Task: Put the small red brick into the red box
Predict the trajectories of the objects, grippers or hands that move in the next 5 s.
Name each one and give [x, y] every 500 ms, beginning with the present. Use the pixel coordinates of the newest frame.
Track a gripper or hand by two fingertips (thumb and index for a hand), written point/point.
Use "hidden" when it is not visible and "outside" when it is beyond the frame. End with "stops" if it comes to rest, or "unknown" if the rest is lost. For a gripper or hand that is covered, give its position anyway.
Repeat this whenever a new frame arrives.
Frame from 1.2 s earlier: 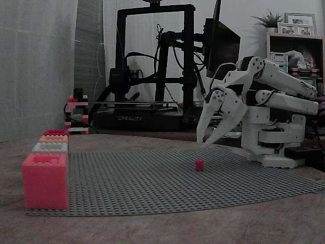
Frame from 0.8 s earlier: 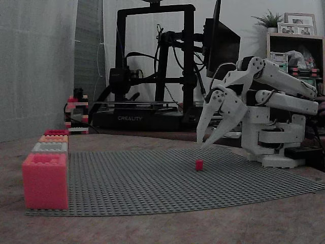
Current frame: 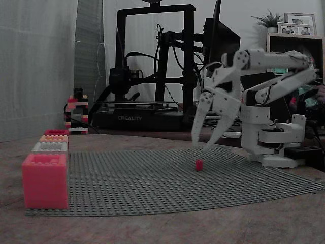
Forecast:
small red brick: [200, 165] [200, 165] [200, 165] [189, 162] [115, 129] [80, 119] [63, 116] hidden hidden hidden hidden
human hand: [317, 98]/[316, 89] [316, 94]/[313, 85] [314, 90]/[310, 81] [311, 87]/[308, 78] [303, 86]/[298, 79] [297, 87]/[292, 81] [293, 87]/[289, 81] [298, 86]/[294, 81] [311, 89]/[309, 84] outside outside
gripper: [202, 152]/[198, 150] [204, 159]/[192, 157] [206, 166]/[194, 165] [195, 168]/[192, 168] [113, 132]/[110, 130] [73, 120]/[71, 117] [61, 123]/[60, 120] [62, 123]/[61, 121] [120, 117]/[120, 117] [195, 144]/[195, 144] [204, 150]/[204, 150]

